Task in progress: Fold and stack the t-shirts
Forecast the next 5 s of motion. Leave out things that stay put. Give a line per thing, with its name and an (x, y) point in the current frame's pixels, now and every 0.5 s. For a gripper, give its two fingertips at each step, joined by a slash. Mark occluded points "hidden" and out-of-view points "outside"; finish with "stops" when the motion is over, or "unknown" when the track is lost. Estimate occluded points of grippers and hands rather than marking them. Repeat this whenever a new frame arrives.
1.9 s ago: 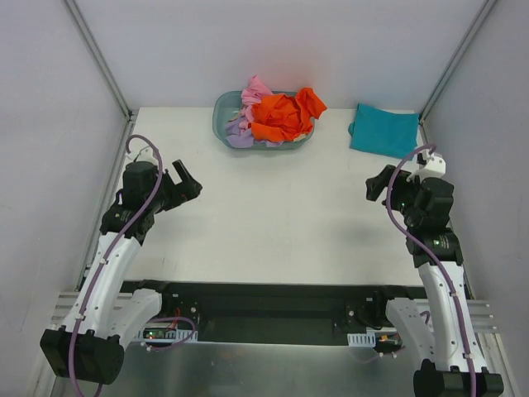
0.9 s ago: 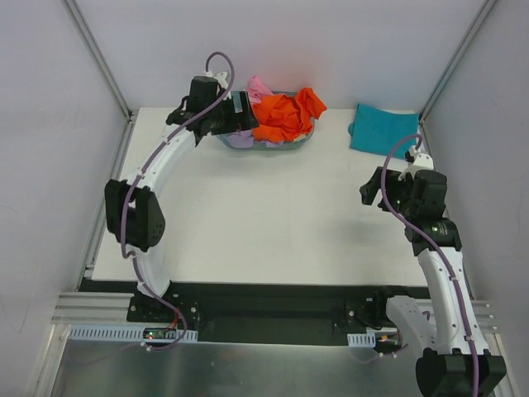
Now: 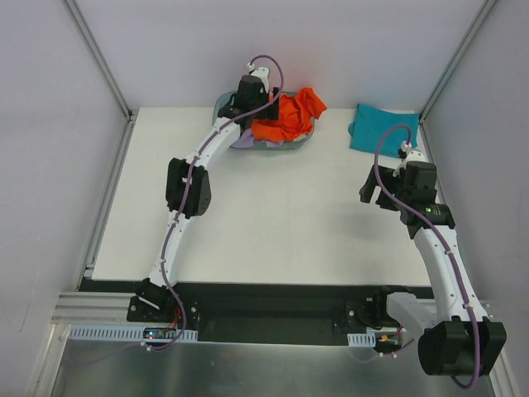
orange t-shirt: (286, 116) (285, 112) (272, 102) (271, 159) (275, 203) (282, 217) (283, 217) stops
robot's left gripper: (256, 107)/(277, 110) (266, 100)/(266, 100) (261, 16)/(262, 17) (260, 30)/(261, 31) (263, 102)/(268, 102) (168, 177)/(195, 161) (181, 187)/(208, 174) (228, 158)/(255, 157) (235, 159)/(248, 159) (224, 171)/(224, 171) (213, 178)/(214, 178)
robot's right gripper: (361, 191)/(389, 197) (361, 190)/(389, 196) (364, 186)/(393, 192) (367, 184)/(396, 191) (365, 186)/(393, 194) (321, 212)/(347, 213) (312, 230)/(337, 234) (318, 227)/(344, 231) (333, 200)/(360, 208) (340, 196)/(360, 204) (342, 196)/(346, 197)

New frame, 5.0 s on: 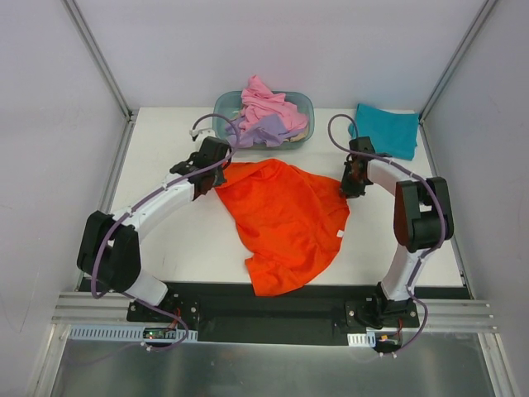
orange t-shirt: (285, 221) (292, 211) (289, 201) (287, 190) (287, 220) (293, 210) (293, 209) (293, 209) (293, 209) (291, 206) (289, 186)
robot's left gripper: (213, 177)/(213, 177) (194, 157)/(195, 157) (138, 137)/(138, 137) (116, 123)/(117, 123) (167, 154)/(196, 145) (175, 198)/(202, 185) (187, 251)/(206, 237) (197, 260)/(204, 254) (201, 261)/(202, 260) (201, 245)/(202, 244) (202, 212)/(202, 212)
robot's right gripper: (342, 196)/(344, 197) (349, 163)/(349, 163) (412, 128)/(412, 128) (448, 121)/(448, 121) (353, 171)/(382, 176) (349, 191)/(376, 198) (355, 203)/(383, 212) (355, 209)/(383, 218) (353, 216)/(380, 225) (334, 247)/(360, 255) (331, 194)/(355, 202)

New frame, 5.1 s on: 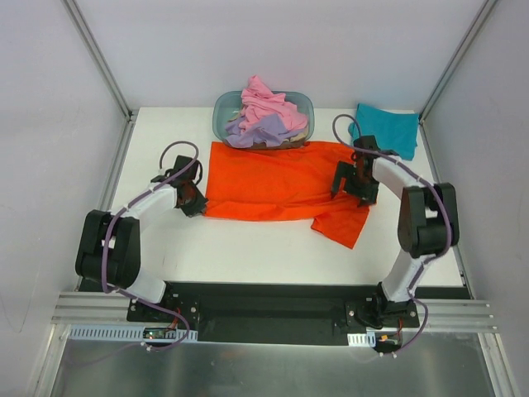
orange t-shirt: (288, 184) (291, 191) (292, 192) (292, 192) (297, 166) (303, 137) (296, 214) (282, 233) (278, 227) (278, 231) (277, 237)
robot's left gripper: (202, 211)/(203, 211) (206, 218)/(206, 218) (205, 223)/(205, 222) (204, 220)/(205, 220) (196, 147)/(197, 147) (132, 90)/(133, 90) (128, 102)/(128, 102) (193, 148)/(194, 148) (200, 163)/(200, 162) (196, 170)/(197, 170) (189, 191)/(190, 190)
robot's right gripper: (333, 197)/(358, 205) (333, 245)/(361, 254) (331, 263)/(351, 270) (346, 258)/(346, 258) (386, 147)/(386, 147) (481, 102)/(481, 102) (480, 133)/(481, 133) (371, 150)/(372, 150) (346, 170)/(346, 171) (344, 192)/(344, 192) (342, 226)/(343, 226)

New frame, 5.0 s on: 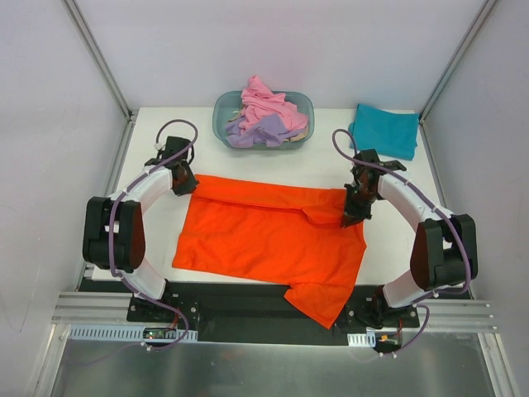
orange t-shirt: (277, 237) (275, 240) (275, 240) (277, 231) (281, 203) (281, 203) (281, 203) (279, 204) (279, 204) (279, 204) (279, 209)
robot's left gripper: (190, 190)/(190, 190) (176, 202)/(197, 193) (192, 187)/(216, 174) (197, 190)/(219, 176) (197, 171)/(217, 156) (176, 176)/(198, 159) (178, 240)/(192, 227) (187, 245)/(191, 240) (188, 243)/(189, 243) stops
robot's right gripper: (342, 226)/(343, 226) (330, 230)/(357, 236) (324, 201)/(349, 209) (329, 189)/(352, 197) (327, 157)/(349, 165) (353, 150)/(380, 158) (372, 175)/(398, 189) (363, 186)/(389, 200) (326, 235)/(351, 241) (326, 271)/(341, 273) (333, 278)/(333, 278)

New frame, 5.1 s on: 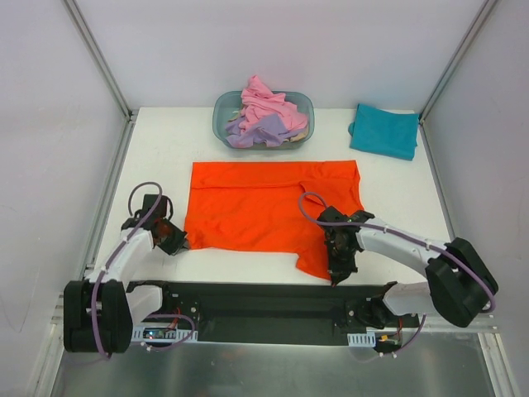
orange t-shirt: (279, 210) (276, 205) (275, 193) (276, 190) (276, 191) (275, 201) (275, 193) (275, 191) (277, 189) (276, 191) (273, 201)
robot's left gripper: (187, 246)/(188, 246) (186, 221)/(186, 220) (189, 195)/(190, 194) (192, 186)/(192, 185) (187, 202)/(187, 202) (186, 224)/(186, 224) (186, 202)/(187, 202) (187, 192)/(190, 189) (179, 192)/(199, 173) (206, 180)/(227, 164) (215, 249)/(238, 234)
robot's right gripper: (334, 283)/(334, 283) (337, 233)/(337, 233) (340, 189)/(340, 189) (336, 168)/(336, 168) (349, 207)/(349, 207) (345, 242)/(345, 242) (340, 199)/(340, 199) (340, 180)/(340, 180) (331, 172)/(357, 179) (323, 197)/(347, 206) (323, 170)/(347, 176)

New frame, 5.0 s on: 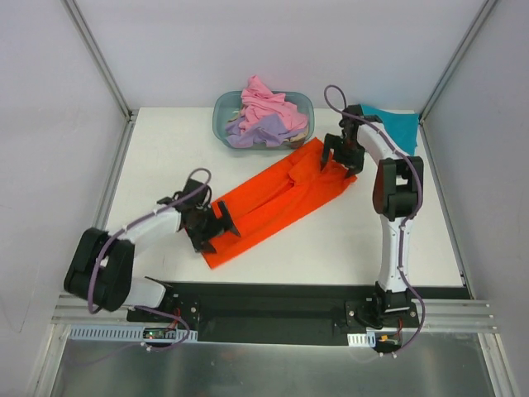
orange t-shirt: (273, 201) (277, 210) (277, 208) (278, 208) (278, 208) (282, 203) (293, 189) (295, 187) stops
robot's left gripper: (215, 249)/(238, 234) (199, 236)/(223, 221) (194, 258)/(213, 245) (203, 254)/(214, 247) (207, 250)/(207, 249) (209, 237)/(210, 237) (236, 193)/(237, 192) (260, 173)/(261, 173) (271, 173)/(273, 172) (264, 173)/(288, 164) (227, 194)/(252, 182)
robot's right gripper: (323, 170)/(347, 176) (307, 176)/(332, 172) (245, 279)/(256, 255) (234, 284)/(243, 262) (238, 277)/(239, 274) (241, 261)/(242, 260) (273, 221)/(273, 221) (295, 204)/(296, 204) (302, 203)/(310, 201) (300, 199)/(324, 193) (278, 204)/(300, 199)

